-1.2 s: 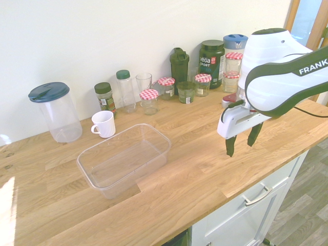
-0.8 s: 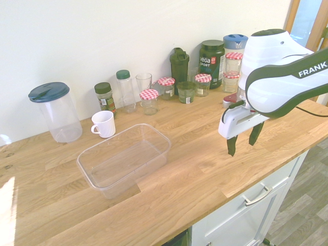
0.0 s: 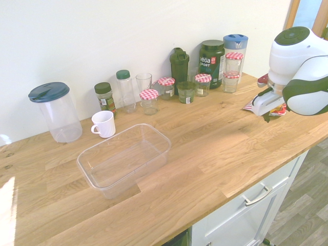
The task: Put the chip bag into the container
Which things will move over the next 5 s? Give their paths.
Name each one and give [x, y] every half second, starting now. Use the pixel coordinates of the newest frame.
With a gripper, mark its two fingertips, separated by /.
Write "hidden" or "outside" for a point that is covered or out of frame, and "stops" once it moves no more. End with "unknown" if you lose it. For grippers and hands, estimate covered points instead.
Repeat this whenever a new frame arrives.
red and white chip bag: [267, 106] [267, 106] [267, 106] [267, 106] [264, 105] [260, 101] [257, 96] [226, 96] hidden hidden hidden
robot gripper: [268, 122]/[286, 112] [271, 117]/[287, 107] [272, 114]/[287, 104] [270, 117]/[285, 106] [271, 116]/[281, 109] [270, 111]/[277, 106] [269, 105]/[273, 102] [243, 104]/[246, 102] [182, 126]/[185, 124] [133, 149]/[137, 146] [127, 157]/[131, 155]

